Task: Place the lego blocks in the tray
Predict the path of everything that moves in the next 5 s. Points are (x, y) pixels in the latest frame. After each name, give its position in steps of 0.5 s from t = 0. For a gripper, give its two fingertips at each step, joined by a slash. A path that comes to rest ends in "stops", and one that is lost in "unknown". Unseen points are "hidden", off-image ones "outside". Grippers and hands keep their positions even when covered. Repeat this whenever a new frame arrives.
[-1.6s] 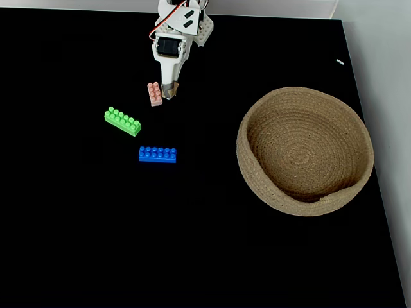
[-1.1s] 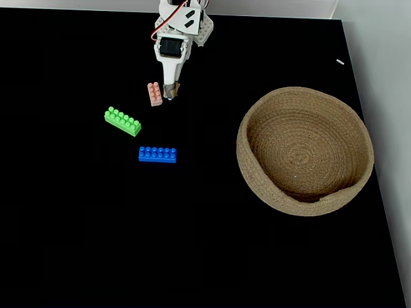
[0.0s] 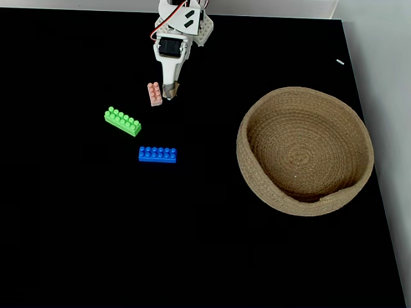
blue lego block: (157, 155) (157, 155) (157, 155) (159, 153) (160, 151) (165, 142) (216, 120) (282, 134) (306, 150) stops
white robot gripper: (169, 99)/(172, 96) (159, 118)/(167, 109) (148, 138)/(161, 121) (151, 148)/(160, 131) (154, 158)/(159, 142) (160, 151)/(163, 137) (211, 128)/(212, 116) (275, 119)/(270, 106) (259, 117)/(257, 98) (196, 113)/(202, 87) (142, 118)/(157, 87)

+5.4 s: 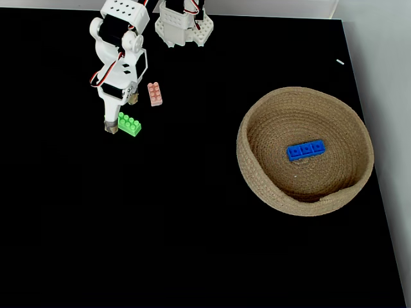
green lego block: (123, 121) (123, 121) (132, 116) (201, 122) (270, 128) (293, 134) (285, 140) stops
white robot gripper: (111, 132)/(132, 103) (107, 135)/(123, 108) (119, 124)/(126, 108) (192, 121)/(193, 107) (264, 119)/(260, 106) (254, 123)/(251, 104) (188, 131)/(190, 102) (118, 123)/(152, 94) (104, 107)/(153, 87) (120, 101)/(169, 85) (122, 101)/(169, 89)

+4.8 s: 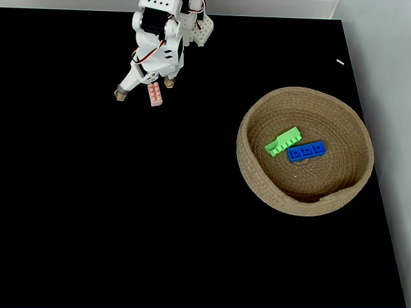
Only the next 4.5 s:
pink lego block: (155, 94) (155, 94) (154, 96) (187, 97) (267, 98) (292, 135) (294, 174) (294, 189) stops
white robot gripper: (119, 99)/(170, 87) (125, 104)/(168, 92) (139, 105)/(165, 96) (184, 105)/(197, 94) (274, 105)/(271, 94) (297, 117)/(287, 103) (255, 113)/(248, 106) (208, 103)/(205, 102) (196, 99)/(192, 98) (196, 97)/(193, 96)

